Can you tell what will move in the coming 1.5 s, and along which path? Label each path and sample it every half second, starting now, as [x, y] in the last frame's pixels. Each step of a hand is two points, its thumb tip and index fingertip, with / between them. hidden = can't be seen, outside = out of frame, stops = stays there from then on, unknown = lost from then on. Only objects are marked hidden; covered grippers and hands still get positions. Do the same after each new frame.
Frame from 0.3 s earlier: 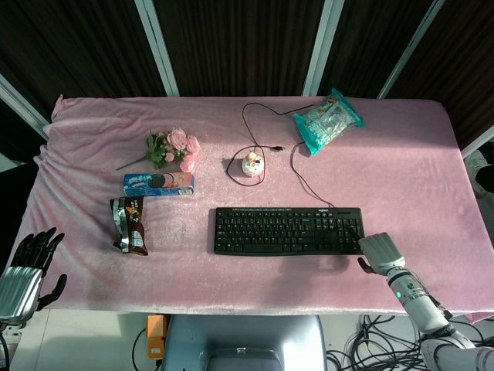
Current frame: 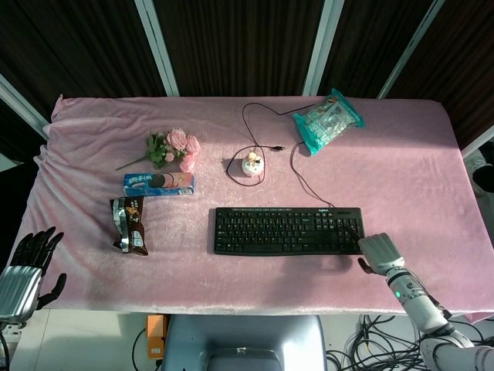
right robot hand: [360, 260]/[349, 229] [359, 260]/[348, 230] [360, 258]/[350, 228] [377, 255]/[368, 221]

